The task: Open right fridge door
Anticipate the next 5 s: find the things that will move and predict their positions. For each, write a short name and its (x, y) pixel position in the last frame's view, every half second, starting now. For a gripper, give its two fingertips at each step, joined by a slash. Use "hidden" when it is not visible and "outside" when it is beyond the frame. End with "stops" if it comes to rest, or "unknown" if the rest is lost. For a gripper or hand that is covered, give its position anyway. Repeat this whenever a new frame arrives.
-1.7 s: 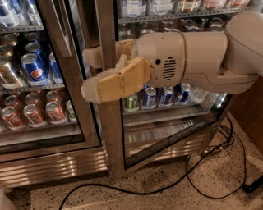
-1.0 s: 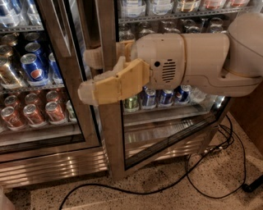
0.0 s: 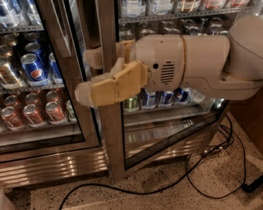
robot gripper: (77, 93)/(85, 57) (75, 95)/(86, 57) (74, 96)/(86, 57) (74, 96)/(86, 57) (74, 96)/(86, 57) (73, 97)/(86, 57) (72, 98)/(86, 57) (73, 96)/(86, 56) (76, 98)/(87, 58) (75, 99)/(87, 58) (74, 100)/(88, 59)

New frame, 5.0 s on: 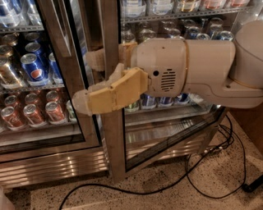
steel-framed glass fridge door: (163, 77) (164, 77) (166, 78) (167, 79) (167, 80) (168, 80) (168, 81) stops
robot gripper: (74, 100)/(88, 59) (76, 104)/(90, 61) (77, 108)/(92, 63) (79, 112)/(94, 65) (79, 116)/(93, 67) (78, 116)/(94, 67) (79, 120)/(96, 69) (82, 124)/(98, 72) (80, 126)/(98, 73) (82, 130)/(101, 74) (80, 126)/(98, 72)

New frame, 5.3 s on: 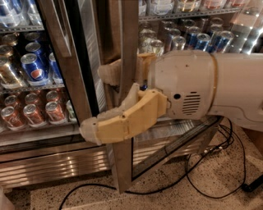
steel-framed glass fridge door: (171, 82) (172, 83) (173, 84) (174, 85) (175, 86) (177, 86) (179, 88) stops
robot gripper: (82, 128)/(100, 73) (85, 132)/(103, 75) (85, 134)/(104, 76) (86, 139)/(106, 78) (89, 145)/(108, 83) (91, 147)/(111, 84) (95, 155)/(116, 88) (92, 152)/(114, 86) (88, 151)/(113, 86) (85, 151)/(114, 86) (85, 152)/(115, 86)

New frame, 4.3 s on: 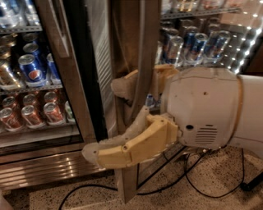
steel-framed glass fridge door: (177, 88) (178, 88) (179, 88) (179, 88) (180, 88) (181, 88) (181, 89) (181, 89) stops
robot gripper: (84, 151)/(113, 86) (85, 152)/(115, 86) (86, 152)/(116, 86) (87, 152)/(118, 87) (89, 154)/(119, 88) (90, 155)/(121, 88) (91, 156)/(122, 89) (92, 158)/(123, 91) (94, 159)/(124, 91) (93, 162)/(123, 92) (96, 160)/(126, 95)

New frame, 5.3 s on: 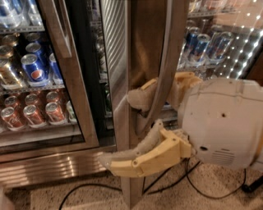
steel-framed glass fridge door: (184, 91) (186, 92) (187, 94) (188, 94) (189, 94) (187, 94) stops
robot gripper: (100, 157)/(129, 98) (108, 159)/(134, 103) (115, 159)/(138, 107) (115, 159)/(139, 107) (118, 160)/(142, 109) (116, 156)/(139, 106) (118, 132)/(140, 88) (122, 97)/(143, 62) (125, 55)/(146, 31) (121, 47)/(144, 25) (121, 47)/(144, 25)

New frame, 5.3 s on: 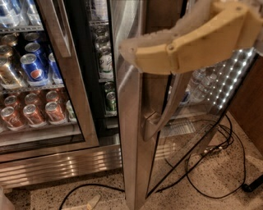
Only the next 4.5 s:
robot gripper: (121, 47)/(144, 25) (121, 47)/(144, 25) (121, 47)/(144, 25) (121, 47)/(144, 25) (121, 47)/(144, 25) (121, 45)/(144, 23) (121, 40)/(143, 20) (119, 30)/(141, 14) (118, 17)/(138, 6) (118, 9)/(137, 2)

